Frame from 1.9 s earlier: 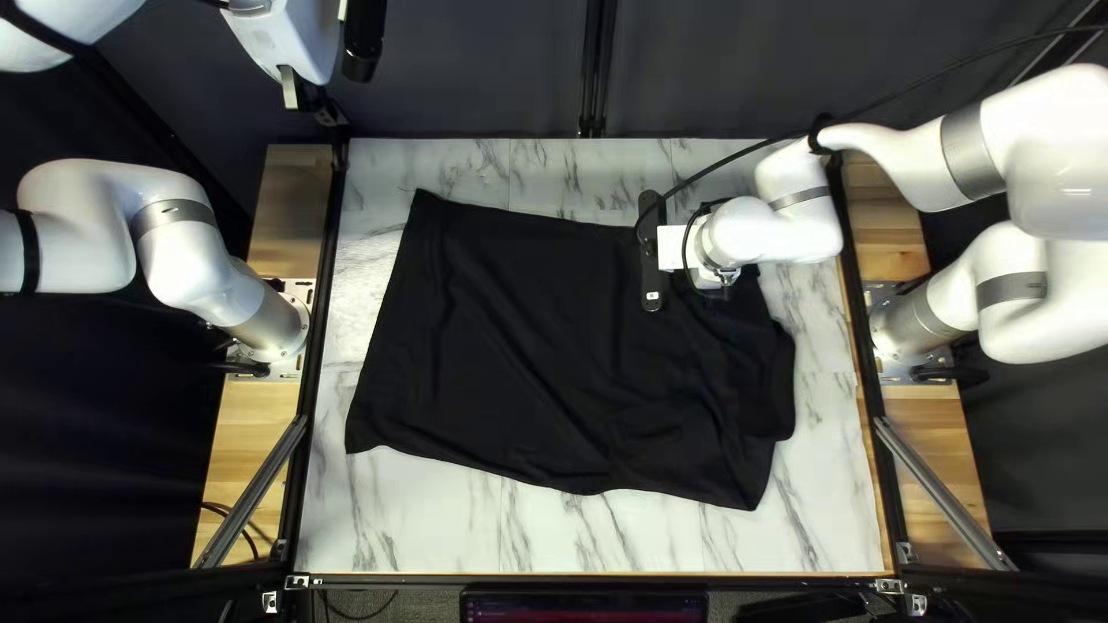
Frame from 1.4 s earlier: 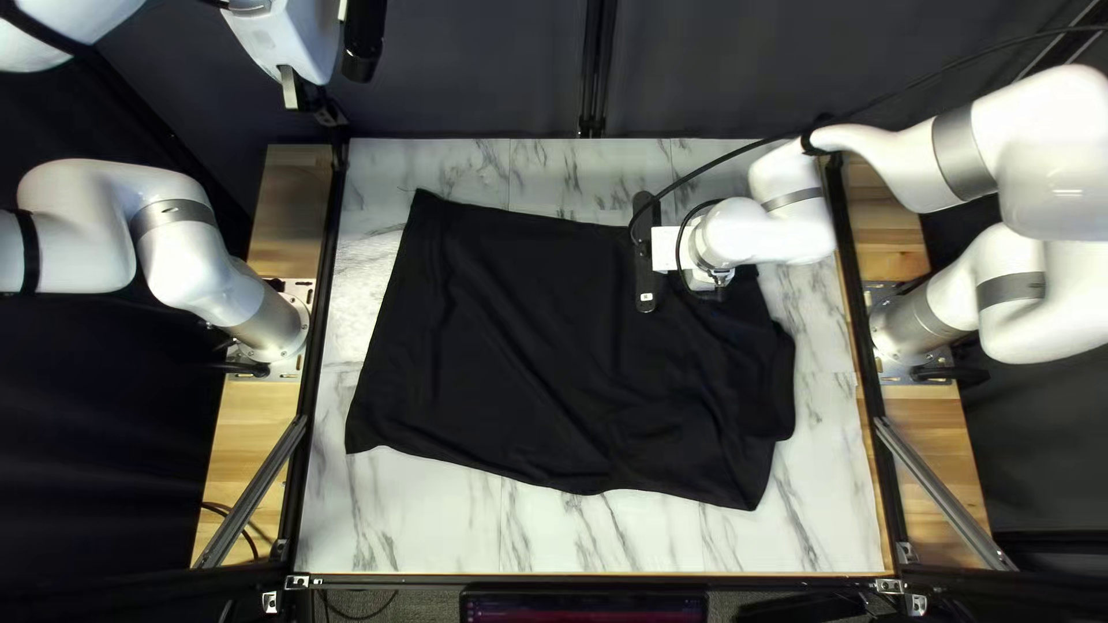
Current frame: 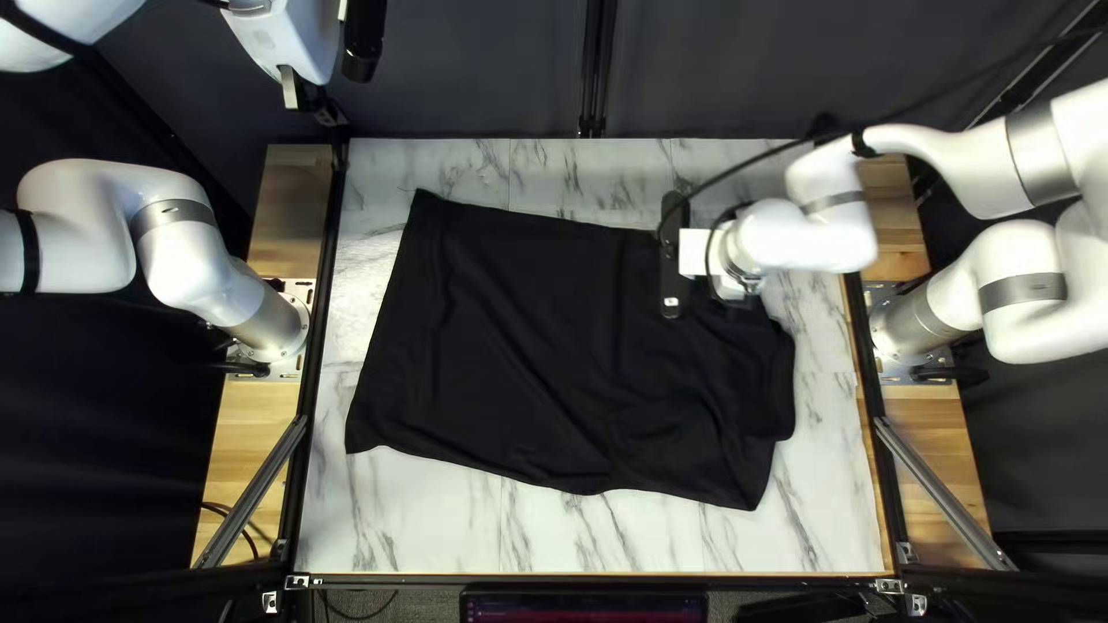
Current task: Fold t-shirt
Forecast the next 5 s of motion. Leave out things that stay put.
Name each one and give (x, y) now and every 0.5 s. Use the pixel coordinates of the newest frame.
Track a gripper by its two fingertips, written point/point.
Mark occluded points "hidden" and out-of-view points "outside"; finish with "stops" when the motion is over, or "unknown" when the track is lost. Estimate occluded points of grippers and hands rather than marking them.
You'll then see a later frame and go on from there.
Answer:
right gripper: (720, 282)/(720, 273) (737, 289)/(735, 280) (728, 295)/(725, 277) (731, 317)/(725, 263) (728, 315)/(721, 262) (725, 310)/(719, 259) (717, 301)/(714, 248) (701, 323)/(706, 270) (688, 342)/(697, 288) (660, 348)/(664, 295) (641, 349)/(640, 296)

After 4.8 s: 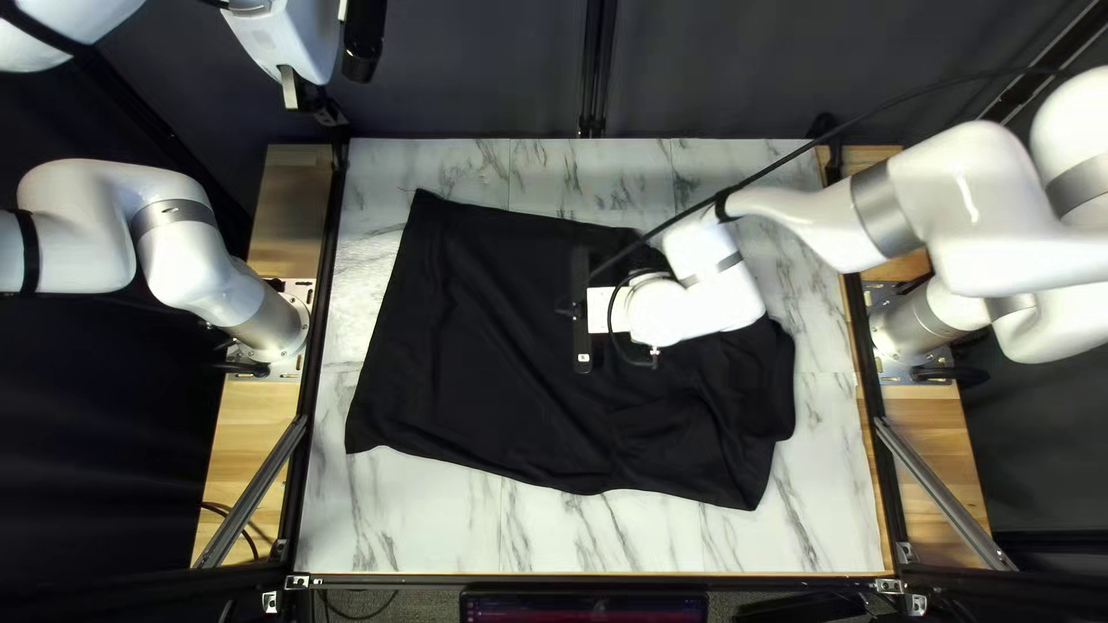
right gripper: (642, 351)/(641, 298) (640, 345)/(638, 293) (631, 336)/(630, 284) (630, 328)/(630, 276) (636, 332)/(636, 280) (633, 331)/(633, 279) (630, 326)/(630, 274) (637, 333)/(638, 280) (650, 348)/(653, 295) (644, 336)/(652, 285) (644, 329)/(651, 288)

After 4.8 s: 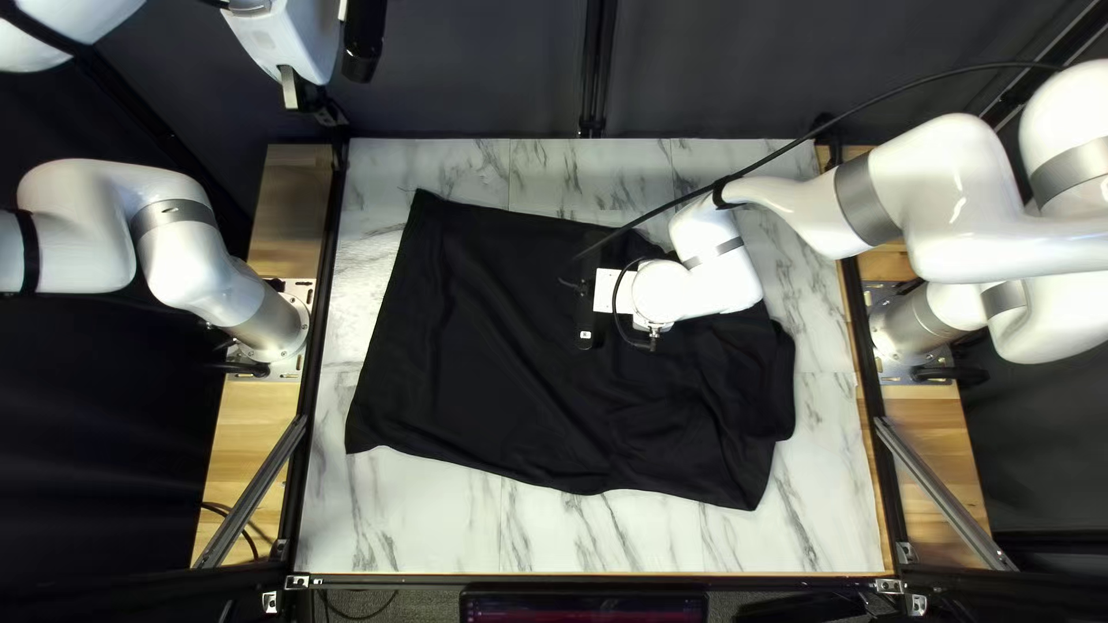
right gripper: (641, 332)/(649, 282) (650, 321)/(654, 300) (665, 322)/(666, 314) (682, 332)/(684, 323) (683, 358)/(682, 350) (685, 375)/(683, 366) (686, 387)/(684, 379) (688, 398)/(686, 389) (695, 402)/(692, 392) (696, 420)/(683, 373) (696, 351)/(682, 298)

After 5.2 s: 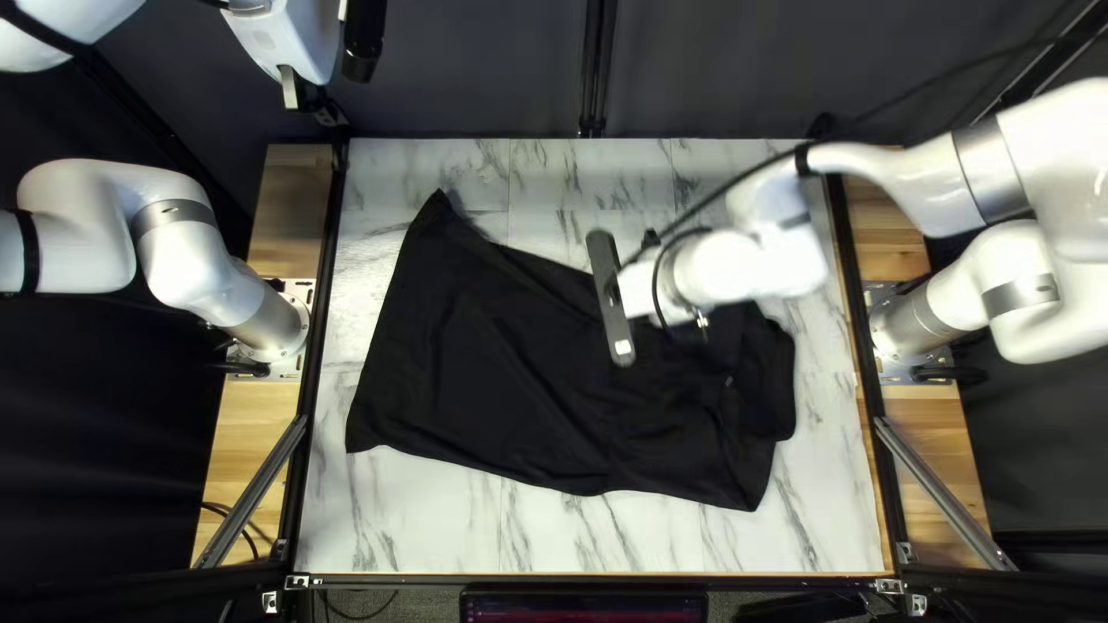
left gripper: (291, 107)/(329, 123) (291, 107)/(329, 123) (291, 107)/(329, 123) (291, 107)/(329, 123) (313, 119)/(346, 128) (419, 202)/(443, 177) (432, 240)/(460, 205) (430, 230)/(459, 197) (426, 219)/(450, 195) (431, 212)/(439, 203) (419, 242)/(426, 235)
right gripper: (696, 325)/(682, 272) (726, 271)/(751, 262) (794, 247)/(833, 246) (824, 241)/(867, 239) stops

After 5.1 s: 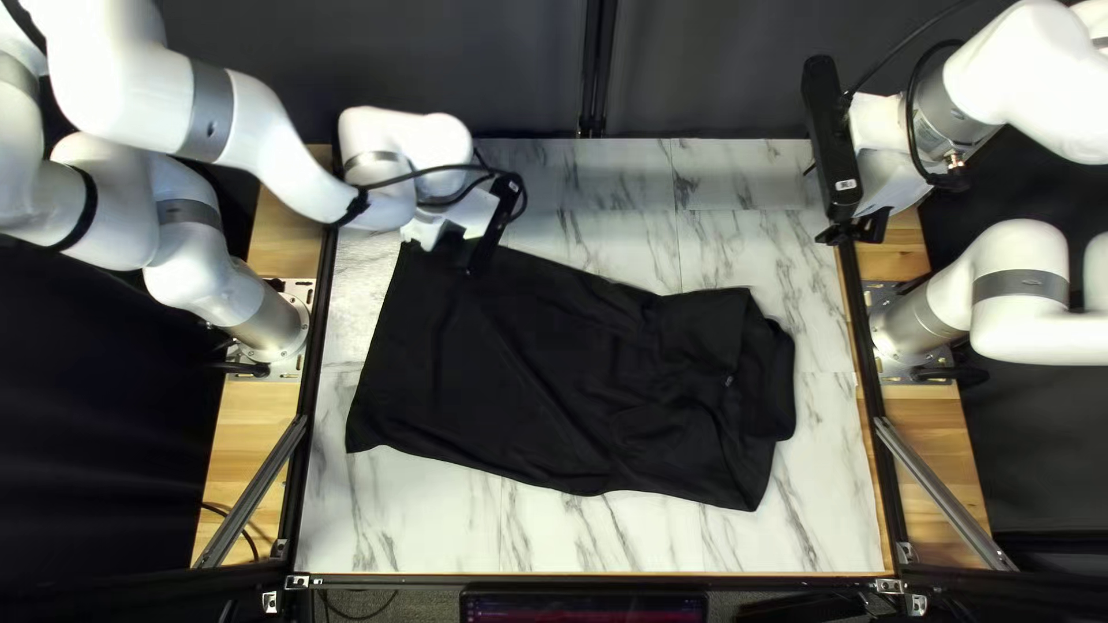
left gripper: (417, 247)/(424, 241) (413, 253)/(420, 246) (407, 258)/(414, 251) (407, 281)/(414, 274) (406, 294)/(413, 287) (405, 307)/(412, 300) (401, 315)/(412, 301) (392, 323)/(420, 284) (397, 313)/(423, 273) (398, 314)/(424, 273) (407, 318)/(433, 276)

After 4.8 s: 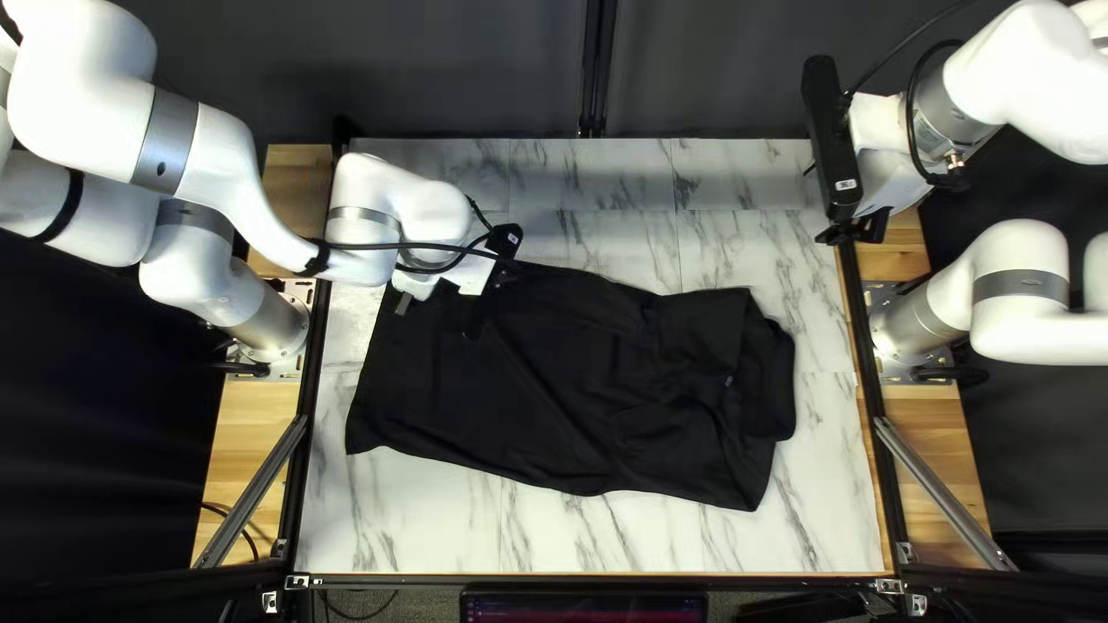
left gripper: (398, 315)/(424, 273) (416, 321)/(442, 278) (434, 327)/(460, 283) (453, 334)/(479, 289) (480, 341)/(503, 296) (517, 343)/(538, 298) (554, 344)/(572, 299) stops

